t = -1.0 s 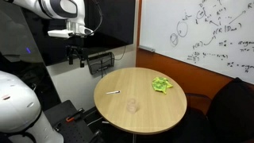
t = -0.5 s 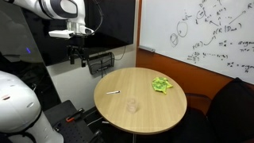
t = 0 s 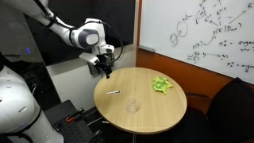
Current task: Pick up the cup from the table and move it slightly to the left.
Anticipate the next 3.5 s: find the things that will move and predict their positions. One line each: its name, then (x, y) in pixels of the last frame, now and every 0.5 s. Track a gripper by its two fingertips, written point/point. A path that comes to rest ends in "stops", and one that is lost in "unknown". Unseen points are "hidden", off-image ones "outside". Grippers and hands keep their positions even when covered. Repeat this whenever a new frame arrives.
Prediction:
clear plastic cup: (132, 105) (132, 105) (132, 105) (132, 105) (130, 102) (122, 96) (118, 97) (117, 99)
robot gripper: (99, 74)/(108, 78) (111, 85)/(119, 89) (122, 95)/(129, 99) (126, 98)/(129, 100) (126, 97)/(127, 97) (119, 91)/(120, 91) (115, 92)/(116, 92) (114, 94)/(115, 94)

